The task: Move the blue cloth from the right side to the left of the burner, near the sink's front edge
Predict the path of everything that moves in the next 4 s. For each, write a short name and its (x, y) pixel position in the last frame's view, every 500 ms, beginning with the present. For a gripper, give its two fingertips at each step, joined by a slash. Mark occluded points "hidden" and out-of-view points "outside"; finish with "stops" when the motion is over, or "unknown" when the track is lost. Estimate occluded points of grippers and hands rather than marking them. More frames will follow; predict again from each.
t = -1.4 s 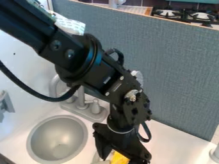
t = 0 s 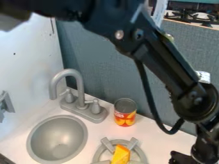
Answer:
blue cloth with pink pompom: hidden hidden hidden hidden hidden (132, 157) (85, 154) (71, 161) (77, 163)
black robot gripper: outside outside outside outside outside (128, 156)/(135, 157) (83, 152)/(91, 152) (67, 160)/(75, 160) (73, 163)/(80, 163)

